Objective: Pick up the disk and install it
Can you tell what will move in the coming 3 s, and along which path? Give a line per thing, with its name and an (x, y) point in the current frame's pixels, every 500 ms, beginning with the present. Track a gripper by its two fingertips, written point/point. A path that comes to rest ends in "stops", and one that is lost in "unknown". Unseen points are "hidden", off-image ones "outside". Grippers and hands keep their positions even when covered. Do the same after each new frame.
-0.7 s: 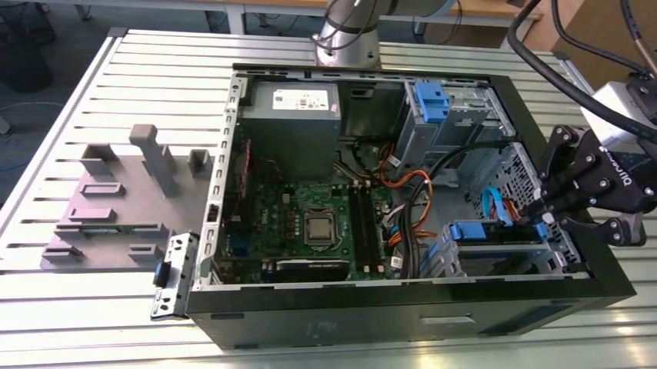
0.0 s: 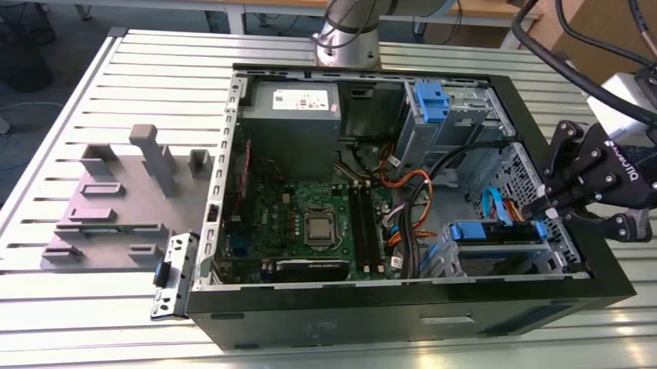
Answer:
gripper: (542, 212)/(542, 212) (548, 205)/(548, 206) (549, 205)/(549, 206) (557, 206)/(557, 206) stops

